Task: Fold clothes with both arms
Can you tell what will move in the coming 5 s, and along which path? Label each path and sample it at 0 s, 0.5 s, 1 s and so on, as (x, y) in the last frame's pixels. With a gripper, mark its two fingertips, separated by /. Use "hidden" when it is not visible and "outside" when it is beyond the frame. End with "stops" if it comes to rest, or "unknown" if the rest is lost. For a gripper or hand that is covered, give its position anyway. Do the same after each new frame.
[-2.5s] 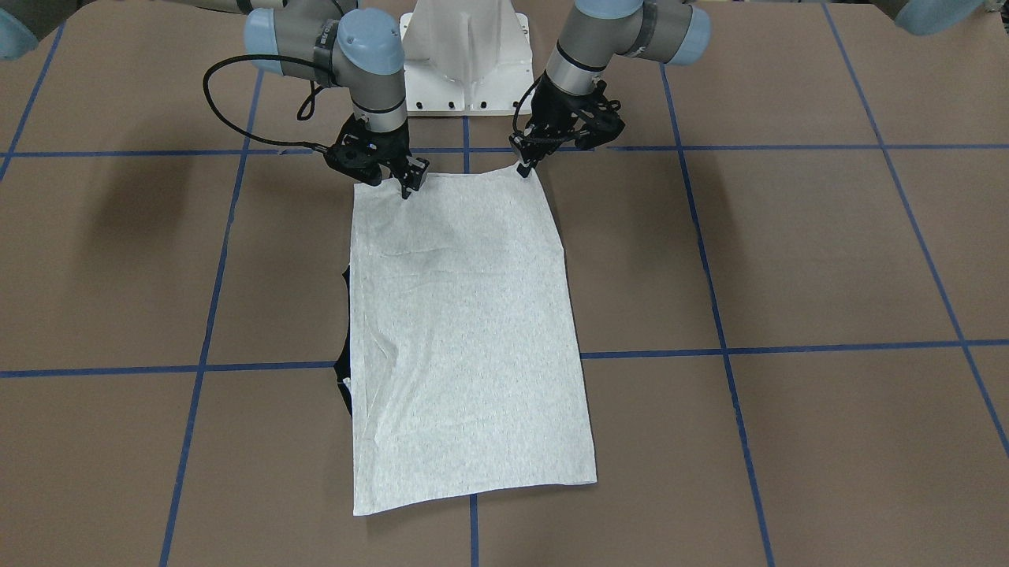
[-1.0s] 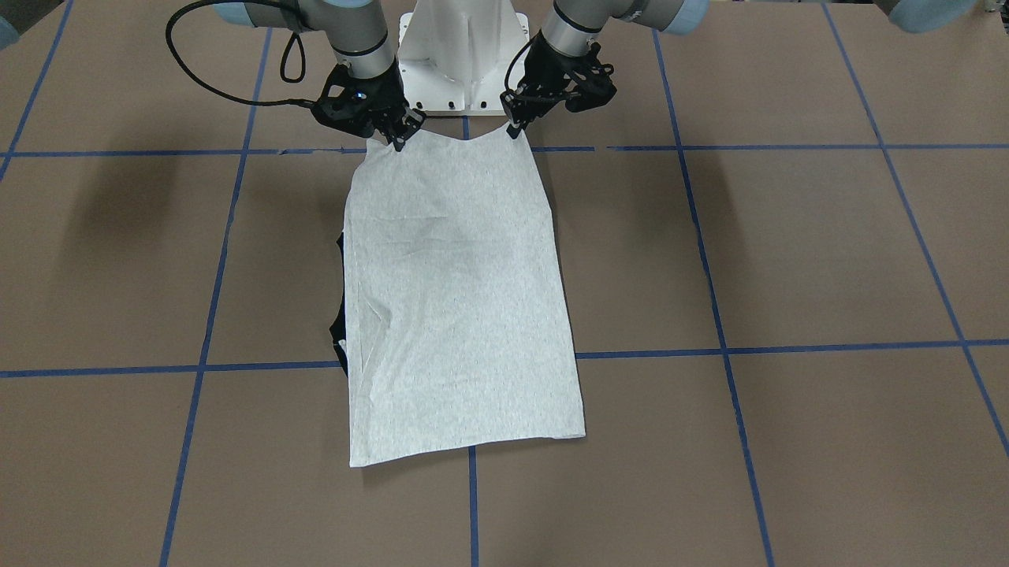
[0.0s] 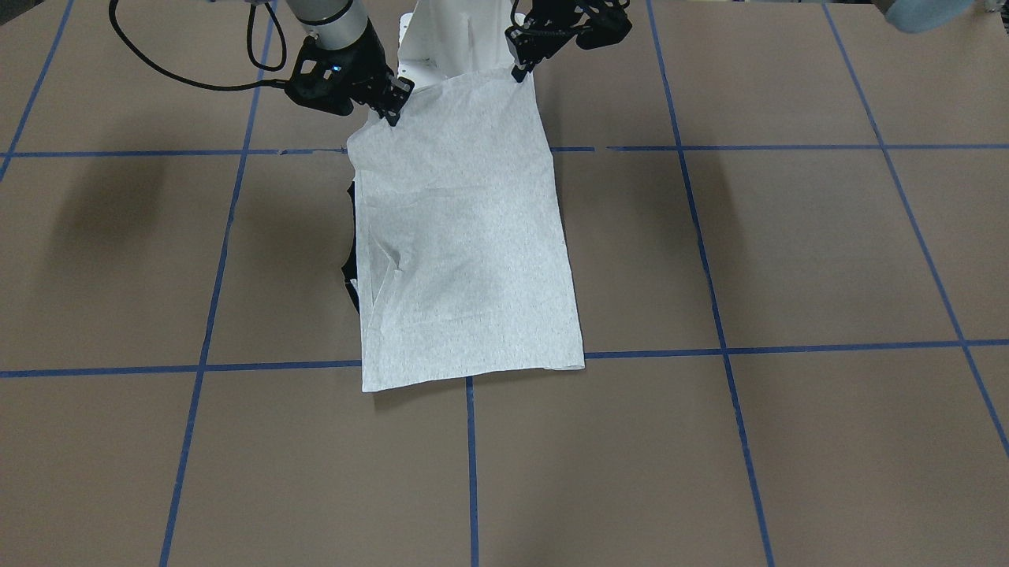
light grey shirt with black stripes: (464, 238) (464, 253) (465, 269) (466, 280) (467, 292) (468, 302) stops
robot's left gripper: (519, 81)/(517, 81) (537, 128)/(535, 128) (544, 167)/(543, 168) (547, 206)/(545, 207) (554, 233)/(552, 234) (551, 258)/(549, 259) (562, 297)/(561, 298) (563, 302)/(562, 302) (568, 301)/(558, 307) (607, 298)/(570, 320) (589, 284)/(547, 290)
robot's right gripper: (394, 123)/(391, 122) (393, 159)/(390, 158) (393, 193)/(391, 192) (402, 228)/(399, 227) (410, 253)/(407, 252) (417, 282)/(414, 281) (409, 295)/(406, 294) (403, 303)/(400, 302) (414, 310)/(391, 299) (423, 316)/(372, 292) (431, 310)/(378, 291)

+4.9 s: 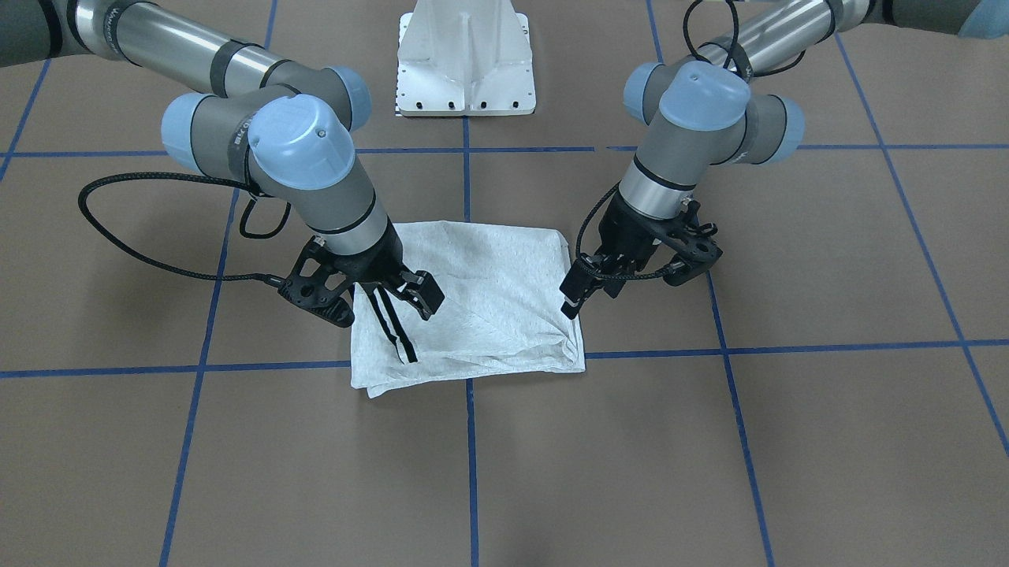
robot's left gripper: (592, 288)/(550, 298) (602, 272)/(561, 263) (602, 270)/(566, 253) (576, 253)/(545, 237) (549, 250)/(520, 237) (550, 254)/(520, 243) (550, 252)/(521, 241) (551, 250)/(522, 239) (548, 242)/(519, 231) (548, 227)/(519, 216) (553, 220)/(524, 209)
robot's right gripper: (431, 311)/(378, 291) (423, 307)/(367, 290) (374, 307)/(316, 294) (367, 308)/(309, 295) (365, 310)/(307, 296) (365, 310)/(307, 296) (362, 311)/(304, 297) (360, 312)/(303, 297) stops

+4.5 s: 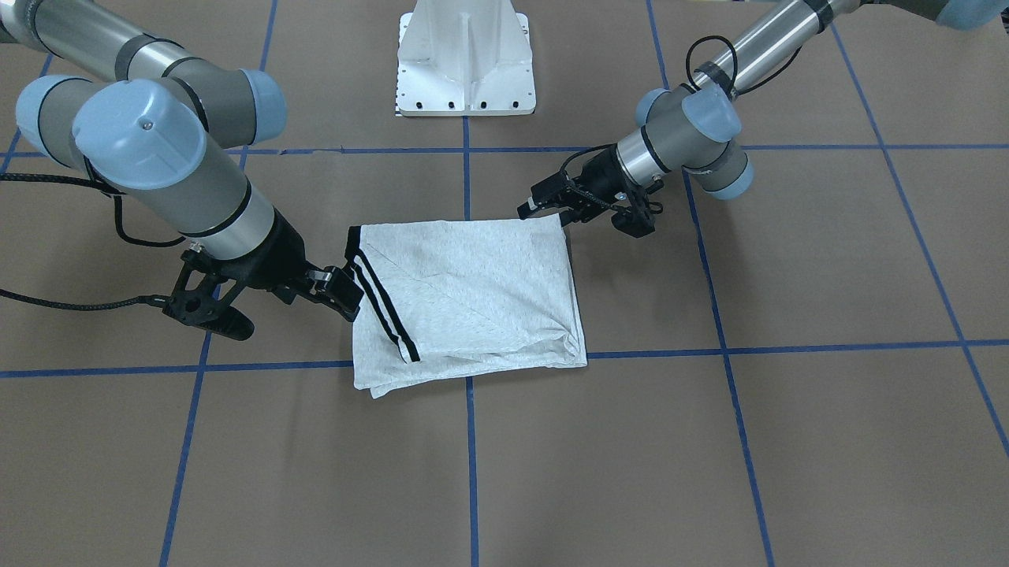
robot's left gripper: (548, 228)/(519, 216) (553, 220)/(524, 209) (566, 208)/(537, 195) (597, 215)/(568, 201) (683, 248)/(654, 233) (854, 300)/(812, 286) outside outside outside outside outside
robot's right gripper: (354, 315)/(296, 300) (354, 316)/(296, 300) (353, 315)/(296, 300) (348, 316)/(290, 302) (291, 329)/(229, 321) (164, 351)/(94, 350) (21, 338)/outside outside outside outside outside

